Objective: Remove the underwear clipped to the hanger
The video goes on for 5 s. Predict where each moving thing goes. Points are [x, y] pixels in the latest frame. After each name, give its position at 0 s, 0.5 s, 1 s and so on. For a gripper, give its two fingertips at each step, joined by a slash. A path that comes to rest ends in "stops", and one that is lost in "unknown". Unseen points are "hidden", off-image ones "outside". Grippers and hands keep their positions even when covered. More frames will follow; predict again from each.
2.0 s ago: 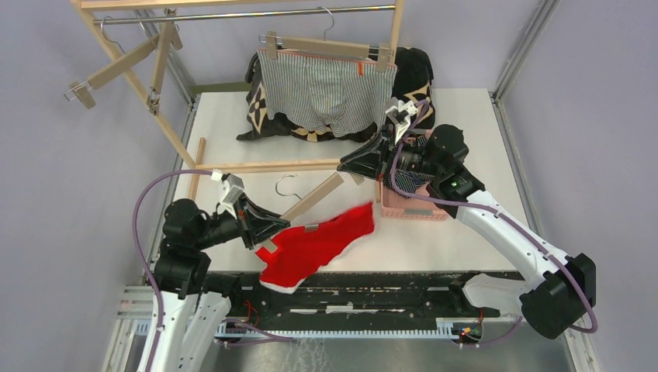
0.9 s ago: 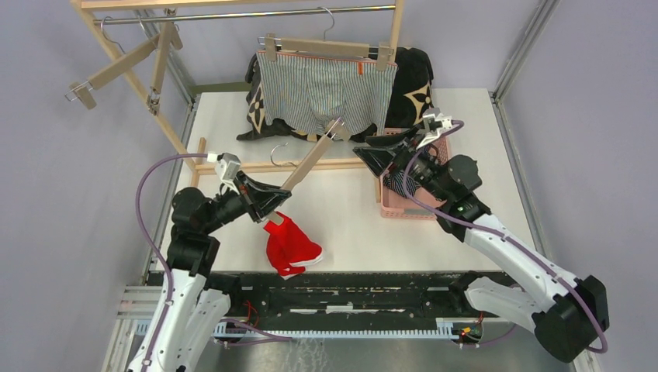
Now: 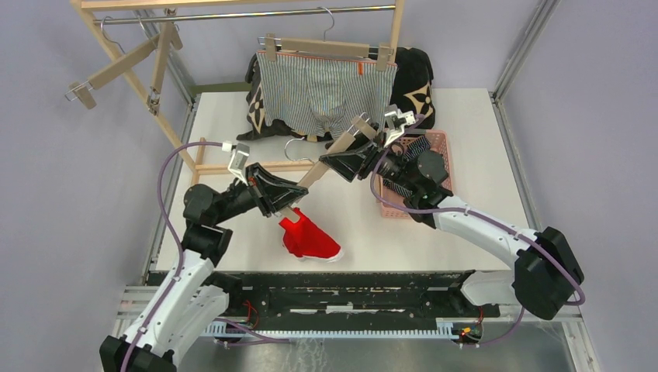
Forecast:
red underwear: [309, 236] [314, 236] [315, 236] [317, 236] [319, 237] [320, 233] [319, 223] [317, 228] stops
wooden clip hanger: [320, 166] [323, 168] [324, 166] [324, 165] [325, 166] [326, 164] [326, 155] [326, 150] [326, 152] [326, 154] [318, 153]
robot's left gripper: [307, 188]/[307, 189] [310, 189]/[310, 190] [310, 188]/[310, 189] [310, 187]/[310, 188] [305, 181]/[307, 195] [299, 185]/[306, 199] [302, 184]/[308, 194] [302, 184]/[305, 188] [295, 171]/[304, 185] [306, 177]/[309, 185] [305, 189]/[305, 189]
robot's right gripper: [321, 156]/[326, 145] [322, 156]/[326, 146] [323, 156]/[326, 145] [326, 151]/[326, 150] [325, 155]/[325, 154] [328, 153]/[328, 153] [327, 138]/[327, 137] [327, 136]/[327, 135] [326, 139]/[326, 138] [325, 142]/[325, 142] [326, 150]/[328, 142]

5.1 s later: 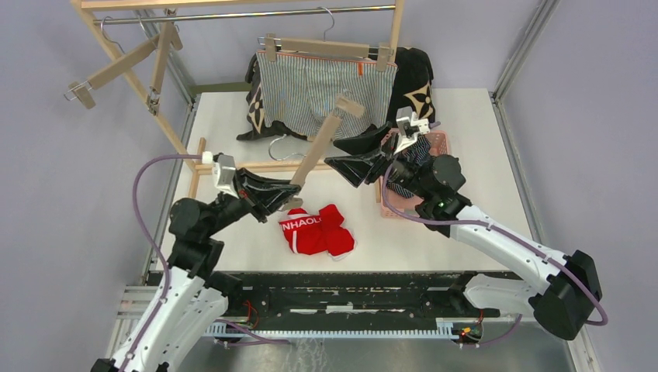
red underwear: [318, 231] [318, 231] [312, 231] [331, 212] [373, 182] [419, 161] [417, 165] [412, 171] stops
wooden clip hanger: [316, 152] [244, 150] [231, 158] [227, 130] [224, 91] [210, 71] [207, 57] [205, 50] [203, 50] [201, 55] [202, 58]
robot's left gripper: [298, 183]/[298, 183] [235, 180]/[235, 180] [222, 192]/[222, 192] [233, 167]/[233, 167] [224, 121]/[224, 121] [211, 100]/[211, 100] [205, 82]/[205, 82] [206, 72]/[206, 72] [185, 74]/[217, 73] [170, 74]/[211, 74] [199, 99]/[234, 106]
robot's right gripper: [327, 158]/[334, 141] [328, 183]/[342, 171] [325, 241]/[339, 227] [331, 231]/[331, 231] [391, 174]/[391, 174] [430, 153]/[430, 153] [428, 155]/[428, 155] [422, 159]/[422, 159] [416, 164]/[425, 164] [416, 154]/[439, 155] [415, 131]/[435, 129]

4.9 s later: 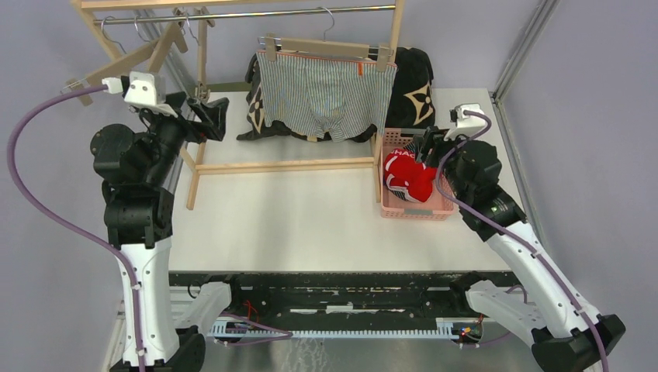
grey striped underwear: [326, 95] [326, 95] [326, 95] [326, 95] [325, 95] [318, 99] [313, 103] [335, 103] [325, 103] [328, 102] [332, 100]
robot's left gripper: [188, 92]/[226, 97] [214, 113]/[246, 122] [231, 135]/[259, 148] [238, 140]/[264, 157] [239, 141]/[265, 159] [242, 133]/[267, 147] [279, 104]/[305, 116] [269, 59]/[299, 70] [314, 61]/[342, 69] [310, 62]/[340, 68] [315, 62]/[328, 63]
robot's right gripper: [416, 135]/[438, 133] [395, 130]/[406, 127] [380, 120]/[391, 117] [380, 115]/[391, 112] [378, 111]/[386, 109] [378, 115]/[378, 115] [335, 158]/[335, 158] [333, 165]/[333, 165] [328, 165]/[328, 165] [324, 165]/[324, 165] [322, 168]/[322, 168]

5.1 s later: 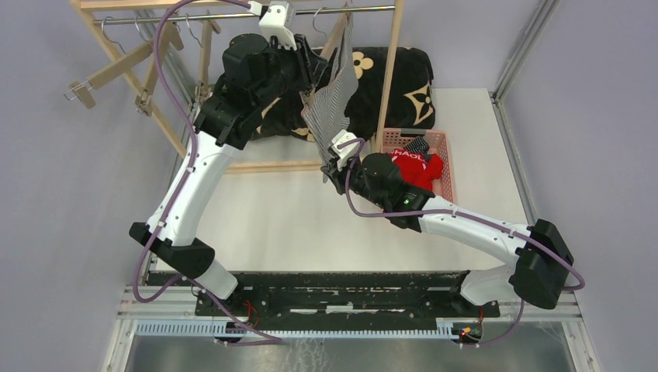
grey striped underwear: [332, 100] [335, 97] [331, 92] [307, 96] [302, 135] [304, 181] [331, 196] [350, 207] [348, 213] [344, 222] [349, 229]
wooden clip hanger: [328, 52] [326, 50] [318, 48] [302, 57] [292, 98] [295, 151] [313, 174] [332, 187] [333, 191] [333, 200] [335, 202]
robot's left gripper: [316, 60]/[325, 61] [323, 58]/[323, 58] [317, 51]/[318, 51] [298, 58]/[299, 58] [287, 100]/[288, 100] [279, 174]/[279, 174] [302, 182]/[302, 183] [314, 196]/[314, 196] [315, 198]/[316, 199] [313, 205]/[313, 206] [313, 213]/[313, 213]
robot's right gripper: [322, 167]/[322, 167] [312, 182]/[333, 161] [323, 182]/[345, 161] [323, 182]/[345, 161] [333, 178]/[358, 159] [380, 150]/[411, 137] [372, 176]/[390, 142] [381, 190]/[394, 150] [382, 192]/[394, 152] [391, 197]/[404, 156] [381, 190]/[393, 152]

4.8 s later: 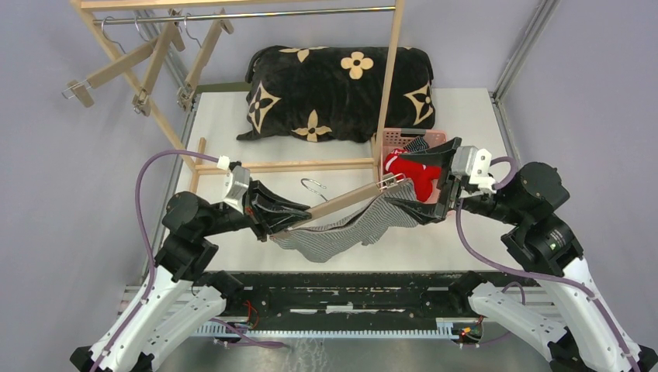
grey striped underwear: [344, 226] [354, 232] [355, 215] [372, 197] [327, 228] [316, 236] [319, 235] [329, 230] stops
wooden clip hanger: [334, 203] [336, 199] [336, 190] [339, 170] [338, 166] [335, 154] [340, 145] [344, 141] stops
robot's left gripper: [312, 211]/[312, 211] [314, 207]/[314, 208] [317, 198]/[317, 199] [319, 184]/[320, 184] [318, 185]/[319, 186] [313, 169]/[313, 170] [319, 165]/[319, 165] [322, 161]/[322, 161] [324, 161]/[324, 161] stops
robot's right gripper: [385, 194]/[398, 154] [376, 180]/[382, 159] [373, 168]/[377, 155] [364, 144]/[370, 124] [370, 144]/[373, 134] [384, 150]/[409, 125] [371, 143]/[381, 124] [364, 144]/[368, 122] [359, 138]/[361, 117] [349, 138]/[350, 119] [341, 135]/[341, 135]

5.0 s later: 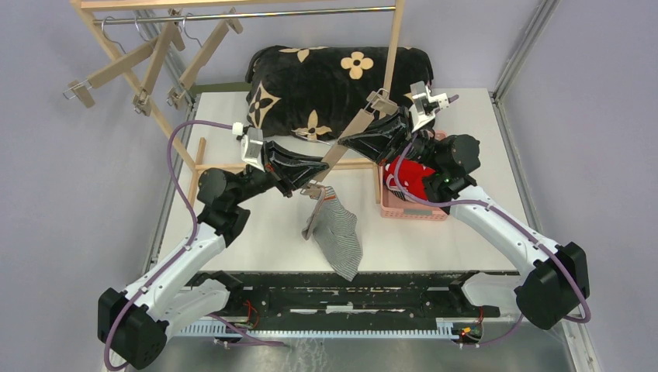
grey striped underwear: [334, 231] [337, 230] [340, 231] [339, 242] [338, 244] [338, 244] [338, 244] [338, 244] [338, 244] [329, 251] [342, 218]
wooden clip hanger: [347, 140] [351, 143] [353, 144] [353, 142] [350, 145] [349, 147] [339, 136] [295, 121] [282, 127] [281, 122] [281, 94]
robot's left gripper: [328, 162]/[328, 162] [320, 161]/[328, 187] [313, 176]/[322, 200] [321, 182]/[323, 190] [317, 164]/[326, 192] [324, 169]/[328, 180] [327, 175]/[327, 175] [277, 150]/[277, 150] [277, 161]/[277, 161] [275, 152]/[275, 152] [276, 125]/[276, 125]
robot's right gripper: [341, 136]/[341, 135] [344, 137]/[344, 136] [347, 137]/[347, 137] [347, 138]/[347, 137] [345, 140]/[345, 140] [343, 142]/[343, 142] [344, 147]/[345, 139] [347, 195]/[356, 182] [344, 226]/[357, 215] [335, 241]/[335, 241] [349, 211]/[349, 211]

